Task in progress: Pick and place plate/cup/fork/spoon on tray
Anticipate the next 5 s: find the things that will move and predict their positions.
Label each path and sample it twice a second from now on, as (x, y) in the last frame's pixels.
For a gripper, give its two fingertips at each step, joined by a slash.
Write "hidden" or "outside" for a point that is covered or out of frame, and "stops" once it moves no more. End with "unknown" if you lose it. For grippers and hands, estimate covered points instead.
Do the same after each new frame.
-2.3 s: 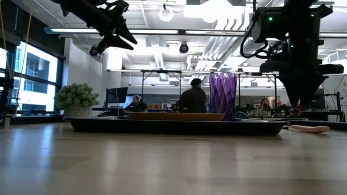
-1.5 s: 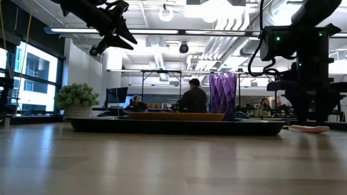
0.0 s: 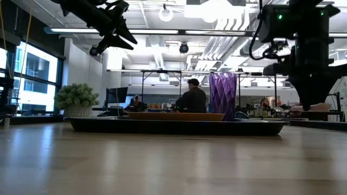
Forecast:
fork with peach handle: (308, 108) (288, 81) (268, 54) (244, 34) (222, 42) (197, 48) (199, 64) (203, 75) (226, 79) (244, 113) (256, 143)
robot's left gripper: (134, 49)/(136, 45) (133, 49)/(136, 45) (128, 55)/(131, 51) (121, 62)/(124, 58) (118, 61)/(122, 56) (110, 62)/(113, 57) (110, 64)/(114, 59) (110, 64)/(114, 60) stops
robot's right gripper: (308, 111)/(312, 111) (298, 77)/(302, 78) (273, 47)/(277, 48) (242, 34)/(246, 35) (221, 41)/(226, 42) (194, 45)/(199, 47) (199, 67)/(204, 70) (200, 75)/(206, 78) (219, 79)/(227, 83) (235, 109)/(245, 113) (239, 140)/(249, 143)

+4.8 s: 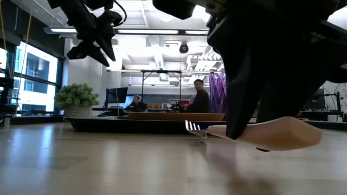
fork with peach handle: (255, 134) (247, 145) (243, 147) (243, 147) (245, 147) (244, 153) stops
robot's left gripper: (110, 66)/(114, 62) (110, 66)/(114, 62) (110, 66)/(114, 62) (110, 66)/(114, 62) (110, 66)/(114, 62) (110, 66)/(114, 62) (111, 66)/(114, 62) (114, 62)/(118, 58) (118, 46)/(123, 38) (143, 13)/(148, 2) (168, 19)/(174, 7)
robot's right gripper: (235, 132)/(246, 136) (232, 143)/(242, 146) (231, 155)/(250, 159) (231, 150)/(250, 154) (229, 149)/(249, 154) (210, 143)/(252, 153) (225, 100)/(264, 110) (213, 33)/(237, 44) (232, 28)/(247, 35) (228, 20)/(238, 26) (234, 4)/(241, 12)

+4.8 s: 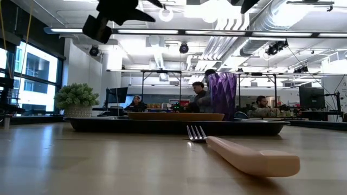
robot's left gripper: (157, 18)/(163, 6) (184, 9)/outside (191, 34)/(200, 22) (204, 64)/(216, 52) (193, 74)/(208, 62) (198, 111)/(214, 98) (229, 90)/(237, 82) (258, 64)/(263, 56) (231, 60)/(237, 55) (231, 78)/(239, 72) (226, 86)/(244, 73)

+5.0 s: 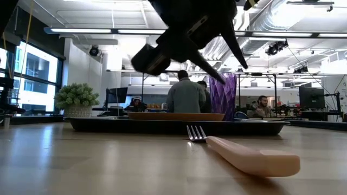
fork with peach handle: (244, 155) (244, 155) (244, 155) (244, 155) (244, 155) (229, 155) (190, 153) (169, 150) (150, 143) (139, 127) (132, 102)
robot's left gripper: (227, 84)/(245, 70) (209, 107)/(231, 94) (202, 125)/(225, 114) (204, 137)/(227, 127) (202, 147)/(224, 139) (197, 158)/(219, 151) (189, 161)/(197, 159) (184, 156)/(188, 156) (187, 146)/(190, 145) (186, 106)/(190, 104) (165, 76)/(168, 74)

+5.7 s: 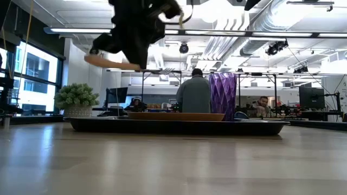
fork with peach handle: (123, 66) (118, 82) (113, 98) (111, 106) (113, 115) hidden hidden hidden hidden hidden hidden
robot's left gripper: (140, 71)/(141, 70) (120, 90)/(122, 89) (122, 98)/(123, 97) (118, 106)/(120, 105) (120, 114)/(122, 114) (123, 123)/(124, 122) (124, 122)/(126, 122) (122, 123)/(127, 121) (122, 123)/(127, 121) (123, 122)/(127, 120) (125, 109)/(129, 107)

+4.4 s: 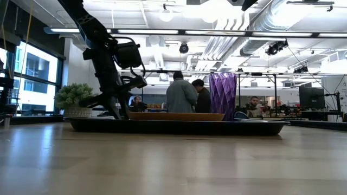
robot's left gripper: (122, 122)/(127, 121) (124, 113)/(128, 111) (127, 83)/(131, 80) (124, 44)/(127, 39) (126, 29)/(128, 24) (123, 25)/(126, 20) (105, 34)/(109, 29) (89, 29)/(93, 23) (63, 42)/(68, 37) (6, 69)/(16, 66) outside
robot's right gripper: (234, 2)/(242, 11) (233, 2)/(242, 11) outside (260, 4)/(263, 11) (268, 14)/(265, 24) (290, 14)/(281, 24) (282, 37)/(276, 44) stops

